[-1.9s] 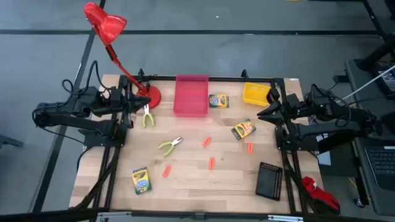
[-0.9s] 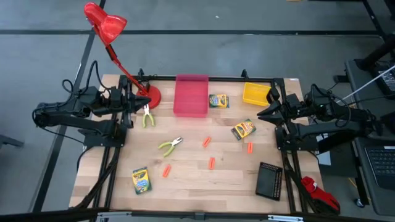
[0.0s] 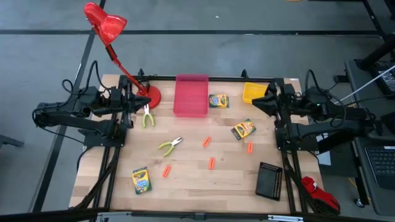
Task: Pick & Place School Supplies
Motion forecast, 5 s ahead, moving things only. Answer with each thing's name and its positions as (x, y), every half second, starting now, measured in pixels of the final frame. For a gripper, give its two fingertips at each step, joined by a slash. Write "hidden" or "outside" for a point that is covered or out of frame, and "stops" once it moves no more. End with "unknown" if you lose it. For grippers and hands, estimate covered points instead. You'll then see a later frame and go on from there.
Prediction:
robot's left gripper: (152, 100)/(152, 100) (150, 94)/(150, 94) (148, 83)/(148, 83) (141, 82)/(141, 83) (148, 89)/(148, 90) (148, 83)/(148, 84) (149, 76)/(152, 83) (147, 88)/(149, 96) (150, 115)/(151, 120) (170, 142)/(171, 146) (185, 135)/(187, 137)
robot's right gripper: (251, 103)/(251, 101) (235, 99)/(235, 98) (258, 106)/(256, 103) (282, 105)/(279, 102) (301, 107)/(299, 103) (292, 100)/(290, 97) (260, 102)/(260, 99) (262, 120)/(262, 118) (262, 136)/(262, 134) (265, 123)/(266, 121) (262, 124)/(264, 123)

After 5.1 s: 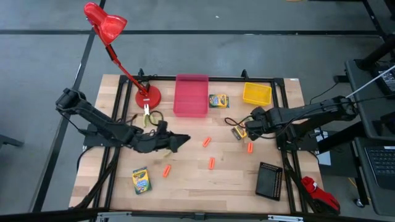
yellow crayon box with red picture: (244, 129) (244, 129) (243, 129) (240, 131) (234, 133) (233, 134) (231, 135) (225, 137) (217, 139) (209, 142) (201, 145)
small orange stick: (207, 142) (207, 142) (207, 142) (207, 142) (207, 142) (207, 142) (207, 142) (206, 142) (202, 143) (196, 145) (189, 146)
robot's left gripper: (189, 136)/(191, 137) (196, 136)/(197, 137) (193, 145)/(195, 145) (201, 148)/(203, 148) (202, 145)/(203, 145) (199, 146)/(201, 146) (200, 150)/(201, 151) (195, 145)/(197, 146) (189, 145)/(192, 146) (189, 145)/(192, 145) (193, 148)/(195, 149)
robot's right gripper: (259, 123)/(261, 122) (258, 128)/(259, 127) (258, 124)/(260, 123) (252, 124)/(254, 123) (243, 129)/(244, 128) (238, 132)/(239, 132) (247, 127)/(248, 127) (241, 131)/(242, 131) (221, 137)/(222, 136) (213, 139)/(214, 139) (214, 139)/(214, 138)

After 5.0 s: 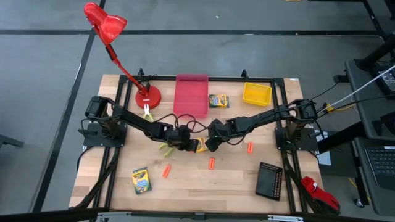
yellow crayon box with red picture: (201, 145) (201, 145) (201, 144) (201, 144) (201, 143) (200, 143) (198, 139) (196, 124) (194, 107) (194, 97) (194, 88)
robot's left gripper: (193, 148)/(195, 149) (191, 147)/(194, 147) (192, 146)/(195, 146) (193, 144)/(195, 144) (192, 144)/(195, 144) (193, 143)/(193, 143) (192, 135)/(192, 135) (190, 125)/(190, 125) (188, 104)/(188, 104) (187, 90)/(187, 90) (196, 86)/(196, 86)
robot's right gripper: (214, 139)/(214, 138) (213, 139)/(214, 138) (213, 139)/(214, 138) (213, 139)/(214, 138) (212, 139)/(213, 138) (212, 139)/(212, 139) (211, 140)/(211, 139) (210, 127)/(211, 126) (211, 107)/(212, 106) (209, 98)/(210, 97) (210, 100)/(211, 99)

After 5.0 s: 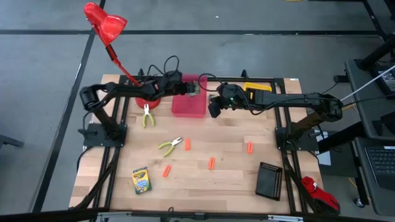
robot's left gripper: (196, 86)/(196, 86) (200, 83)/(200, 83) (194, 87)/(194, 87) (188, 84)/(189, 84) (184, 86)/(187, 87) (187, 93)/(188, 94) (193, 97)/(193, 97) (191, 92)/(191, 93) (190, 88)/(191, 88) (193, 118)/(193, 119) (186, 118)/(186, 118)
robot's right gripper: (210, 100)/(211, 99) (211, 102)/(212, 101) (212, 102)/(213, 101) (212, 103)/(212, 103) (212, 103)/(212, 103) (212, 104)/(212, 104) (212, 105)/(213, 104) (216, 103)/(216, 102) (230, 101)/(230, 100) (235, 104)/(236, 104) (226, 96)/(227, 96)

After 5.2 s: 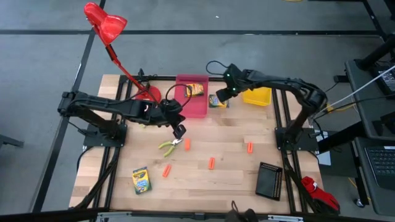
yellow crayon box with blue picture: (218, 101) (218, 101) (219, 103) (218, 123) (219, 141) (219, 147) (215, 149) (206, 152) stops
robot's left gripper: (185, 118)/(185, 119) (183, 120)/(184, 120) (183, 120)/(184, 120) (182, 118)/(182, 119) (179, 122)/(179, 123) (176, 131)/(176, 131) (164, 135)/(164, 135) (152, 141)/(152, 141) (168, 151)/(171, 154) (181, 146)/(184, 147) (195, 149)/(195, 149)
robot's right gripper: (224, 96)/(224, 95) (222, 99)/(222, 99) (226, 105)/(226, 105) (224, 126)/(224, 126) (220, 151)/(220, 150) (232, 137)/(232, 137) (225, 146)/(225, 146) (207, 151)/(207, 151) (224, 150)/(226, 149) (224, 149)/(226, 147) (221, 146)/(223, 145)

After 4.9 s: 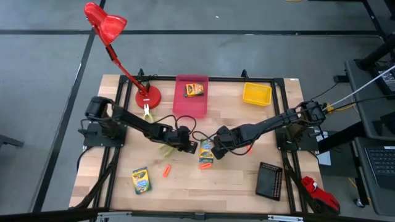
robot's left gripper: (194, 149)/(194, 149) (197, 147)/(197, 147) (197, 147)/(197, 147) (198, 149)/(199, 149) (203, 148)/(203, 148) (207, 145)/(207, 145) (199, 142)/(200, 142) (192, 144)/(192, 144) (194, 146)/(194, 146) (196, 145)/(196, 145) (197, 145)/(197, 145)
robot's right gripper: (221, 147)/(223, 145) (217, 146)/(219, 145) (217, 148)/(219, 147) (214, 147)/(216, 146) (210, 151)/(212, 151) (204, 148)/(205, 147) (208, 139)/(209, 139) (218, 142)/(219, 141) (219, 143)/(220, 143) (217, 145)/(218, 144) (214, 144)/(215, 144)

